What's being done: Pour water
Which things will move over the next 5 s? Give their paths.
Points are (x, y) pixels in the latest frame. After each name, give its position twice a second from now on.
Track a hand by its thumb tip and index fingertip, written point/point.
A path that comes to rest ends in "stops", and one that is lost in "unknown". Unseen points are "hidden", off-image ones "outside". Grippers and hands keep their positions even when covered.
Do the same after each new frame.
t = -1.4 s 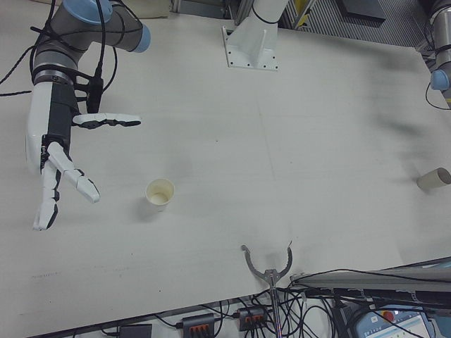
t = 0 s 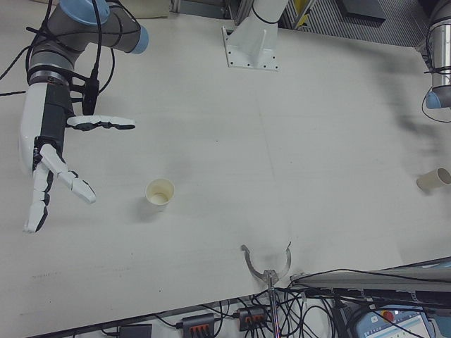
left robot hand: (135, 125)/(94, 201) (137, 124)/(98, 200) (139, 123)/(102, 198) (141, 123)/(105, 196) (141, 124)/(107, 196) (142, 125)/(108, 195) (142, 125)/(109, 195) (142, 125)/(110, 195) (142, 125)/(111, 195) (142, 125)/(111, 194) (145, 121)/(116, 189)
right robot hand: outside outside outside (438, 159)/(450, 195) (434, 161)/(450, 196) (431, 162)/(450, 197) (426, 163)/(449, 197) (421, 165)/(445, 195) (419, 163)/(438, 189) (418, 161)/(432, 184) (421, 161)/(436, 184)

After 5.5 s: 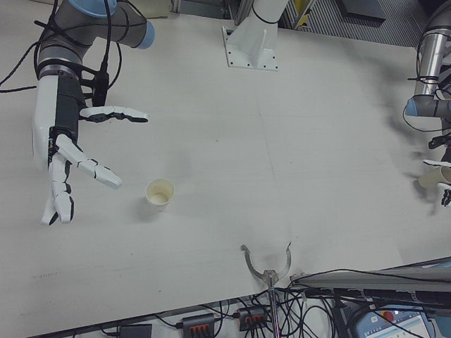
beige paper cup: (435, 177) (436, 175) (436, 173) (437, 173) (440, 173) (442, 172) (444, 171) (446, 170) (448, 170) stops
left robot hand: (148, 118)/(120, 185) (149, 118)/(121, 185) (149, 118)/(121, 184) (150, 117)/(123, 183) (150, 116)/(124, 180) (147, 115)/(121, 180) (143, 117)/(114, 182) (139, 121)/(107, 187) (137, 124)/(104, 191) (134, 138)/(94, 209) (137, 152)/(98, 220)
right robot hand: (424, 161)/(438, 184) (424, 161)/(438, 183) (424, 160)/(438, 182) (426, 159)/(439, 181) (429, 159)/(443, 181) (432, 158)/(446, 181) (434, 156)/(448, 180) (434, 155)/(450, 179) (438, 156)/(450, 179) (443, 157)/(450, 180) (444, 156)/(450, 179)

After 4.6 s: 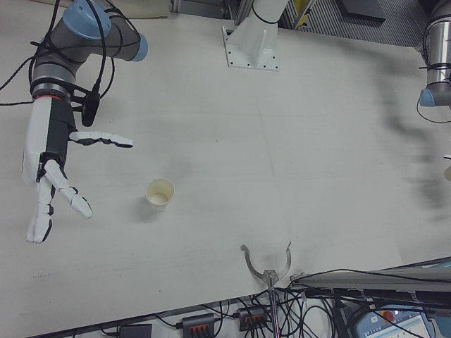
left robot hand: (133, 144)/(90, 216) (138, 156)/(101, 221) (144, 167)/(111, 226) (151, 176)/(122, 229) (162, 174)/(137, 226) (173, 172)/(151, 223) (172, 171)/(153, 219) (170, 170)/(153, 215) (169, 171)/(152, 214) (167, 172)/(151, 214) (165, 174)/(150, 214)

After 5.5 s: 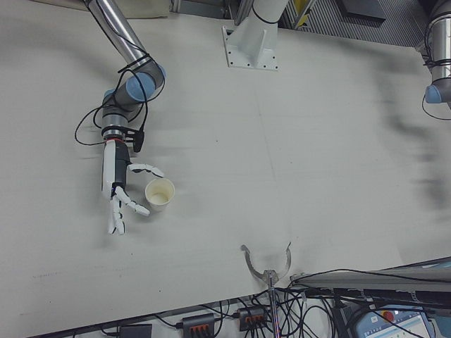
left robot hand: (163, 176)/(149, 214) (168, 180)/(154, 218) (172, 180)/(159, 216) (175, 180)/(163, 214) (176, 182)/(165, 212) (177, 183)/(167, 209) (176, 185)/(167, 209) (175, 187)/(167, 209) (175, 188)/(167, 210) (177, 188)/(168, 212) (179, 187)/(170, 213)

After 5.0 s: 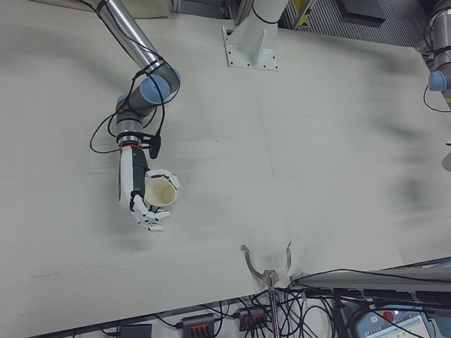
white paper cup: (161, 193) (180, 180) (199, 167) (233, 139) (261, 114) (270, 101) (278, 90) (278, 88) (279, 85) (279, 70) (264, 50)
beige paper cup: (450, 161) (415, 152) (379, 143) (347, 134) (322, 127) (315, 121) (308, 115) (300, 111) (294, 108) (306, 110) (345, 131)
left robot hand: (179, 187)/(170, 213) (199, 173)/(192, 205) (218, 159)/(215, 196) (251, 122)/(263, 151) (279, 90)/(302, 110) (290, 77)/(313, 91) (299, 67)/(323, 76) (299, 66)/(322, 76) (299, 63)/(321, 74) (301, 44)/(325, 57) (288, 23)/(288, 38)
right robot hand: (446, 144)/(450, 162) (409, 137)/(414, 152) (371, 129)/(376, 142) (342, 122)/(340, 131) (320, 114)/(312, 122) (314, 108)/(306, 115) (307, 102)/(299, 110) (300, 98)/(291, 105) (295, 94)/(286, 101) (305, 96)/(295, 103) (338, 115)/(337, 130)

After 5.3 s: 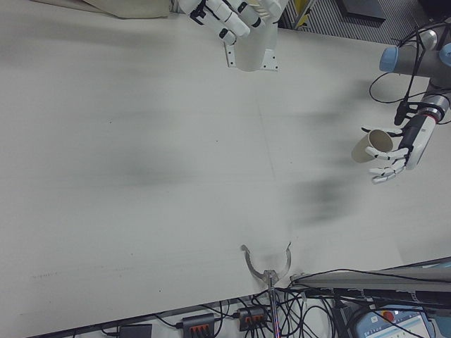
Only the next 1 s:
white paper cup: (254, 35) (225, 75) (201, 109)
beige paper cup: (372, 146) (404, 163) (432, 178)
left robot hand: (279, 8)/(261, 25) (246, 57)/(231, 78) (218, 99)/(205, 124)
right robot hand: (362, 128)/(366, 149) (393, 147)/(404, 170) (420, 164)/(435, 187)

